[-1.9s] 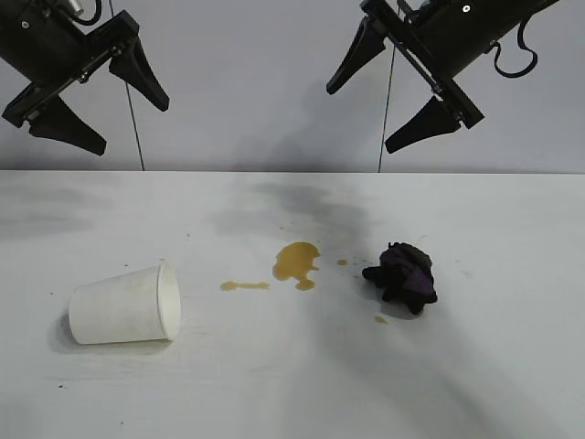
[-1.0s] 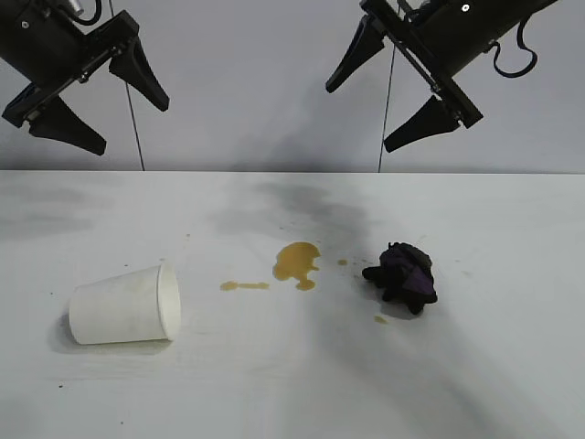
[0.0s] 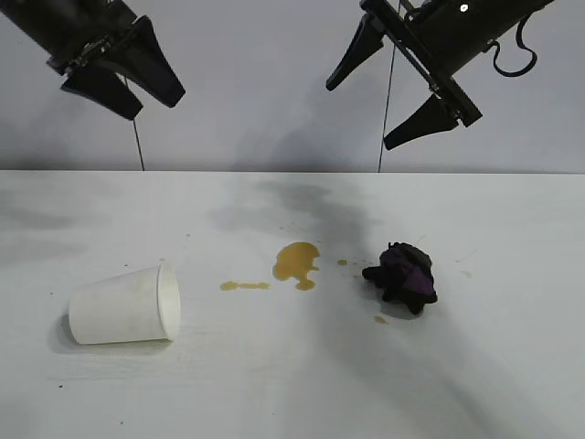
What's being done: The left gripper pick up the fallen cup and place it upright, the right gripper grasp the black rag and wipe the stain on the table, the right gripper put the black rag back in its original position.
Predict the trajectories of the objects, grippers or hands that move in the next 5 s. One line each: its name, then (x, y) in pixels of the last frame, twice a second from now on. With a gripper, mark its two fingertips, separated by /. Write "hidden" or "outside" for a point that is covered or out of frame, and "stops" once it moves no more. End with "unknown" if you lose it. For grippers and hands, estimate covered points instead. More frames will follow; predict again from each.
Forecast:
white paper cup: (126, 305) (126, 305) (126, 305) (126, 305) (126, 305) (126, 305) (126, 305) (126, 305) (126, 305) (126, 301) (136, 230)
robot's left gripper: (156, 118)/(181, 109) (143, 98)/(138, 124) (137, 177)/(129, 201) (112, 231)/(97, 258) (123, 227)/(107, 257) (151, 253)/(138, 295) (138, 286)/(127, 327) (148, 284)/(141, 325) (146, 309)/(139, 351) (146, 315)/(139, 344) (155, 245)/(151, 270)

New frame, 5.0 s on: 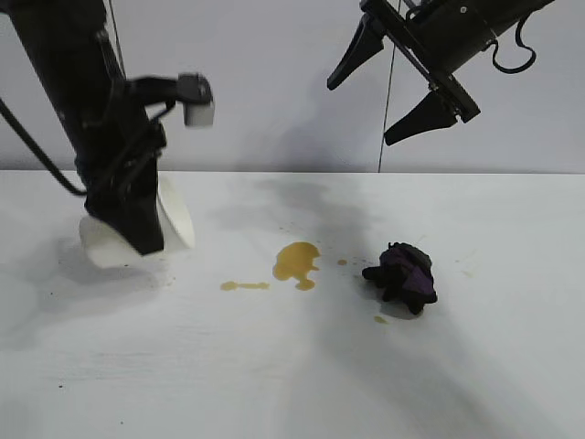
white paper cup: (137, 224) (141, 130) (149, 136) (161, 201) (167, 222) (169, 234) (170, 241) (170, 247) (171, 253) (169, 257) (168, 259)
robot's left gripper: (159, 229)/(156, 253) (158, 104)/(164, 111) (169, 127)/(178, 142) (180, 214)/(187, 230) (184, 219)/(188, 240) (187, 228)/(190, 251) (184, 231)/(187, 256) (187, 247)/(190, 271) (189, 244)/(192, 269) (192, 213)/(197, 244) (168, 85)/(187, 86)

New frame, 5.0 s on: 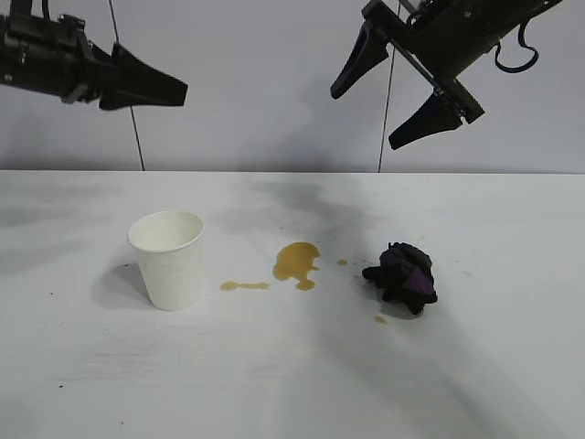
robot's left gripper: (171, 90)/(189, 95) (129, 93)/(162, 54) (132, 99)/(165, 49) (132, 99)/(165, 48) (132, 99)/(165, 48) (114, 116)/(152, 74) (114, 116)/(152, 74) (115, 130)/(153, 88) (117, 147)/(156, 107) stops
robot's right gripper: (346, 112)/(382, 142) (361, 134)/(397, 158) (369, 159)/(407, 173) (368, 215)/(407, 211) (405, 260)/(446, 251) (397, 257)/(437, 251) (386, 267)/(426, 263) (381, 265)/(420, 261) (378, 262)/(416, 259) (384, 264)/(417, 260) (391, 289)/(417, 286)

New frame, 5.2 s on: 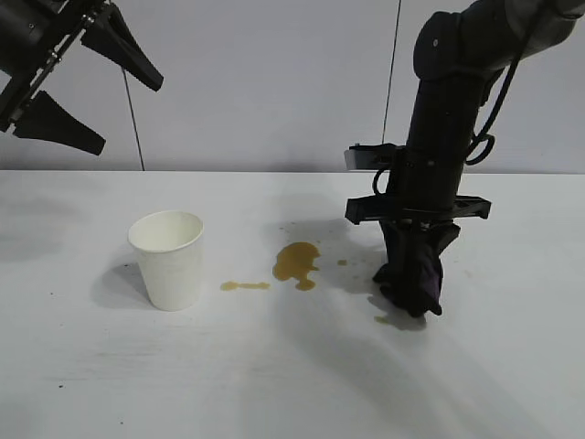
black and purple rag: (411, 280) (351, 237) (261, 253) (240, 281) (234, 280) (232, 284) (278, 266) (296, 255) (259, 264) (284, 261) (259, 262)
robot's right gripper: (401, 290)/(410, 289) (341, 237)/(349, 238) (251, 250)/(259, 249) (230, 276)/(238, 275) (222, 263)/(230, 263) (222, 278)/(229, 278) (271, 265)/(278, 264) (289, 253)/(296, 252) (239, 256)/(247, 255) (280, 259)/(287, 257) (247, 259)/(254, 257)

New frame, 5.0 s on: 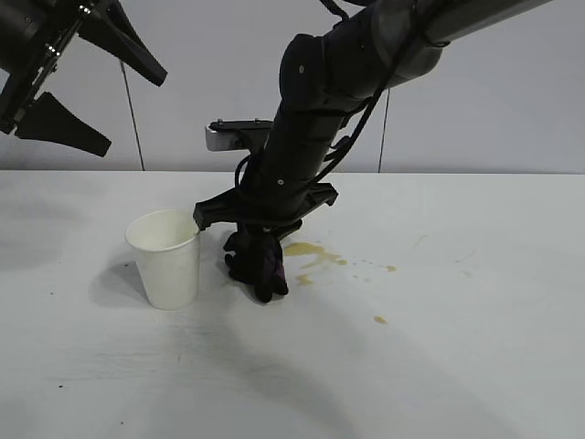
black and purple rag: (257, 263) (281, 244) (310, 252) (312, 274) (350, 272) (392, 267) (378, 272) (364, 278) (361, 287) (386, 300) (384, 301)
robot's right gripper: (246, 259)/(253, 257) (272, 241)/(279, 240) (322, 254)/(329, 252) (266, 285)/(273, 283) (318, 282)/(325, 279) (385, 277)/(393, 275) (405, 273)/(413, 271) (337, 283)/(345, 281) (347, 311)/(355, 309) (375, 304)/(382, 300) (368, 307)/(376, 304)

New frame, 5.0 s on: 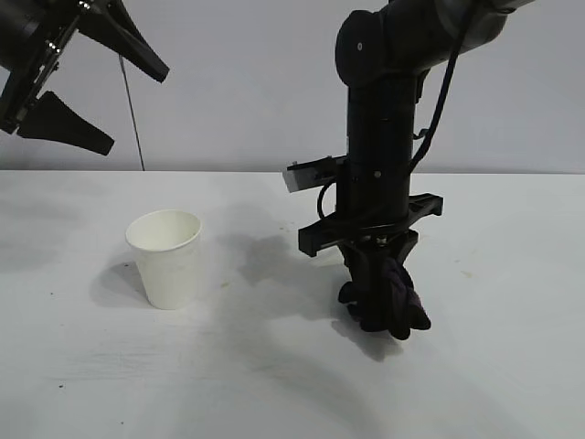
black and purple rag: (384, 300) (385, 309) (371, 306) (367, 293) (360, 269) (377, 252) (415, 266) (419, 267) stops
robot's right gripper: (368, 306)/(376, 303) (370, 316)/(377, 313) (357, 319)/(364, 316) (333, 304)/(341, 302) (310, 272)/(318, 271) (373, 267)/(380, 266) (407, 274)/(417, 271) (385, 220)/(435, 211) (331, 137)/(380, 158) (304, 120)/(350, 151) (304, 120)/(350, 151)

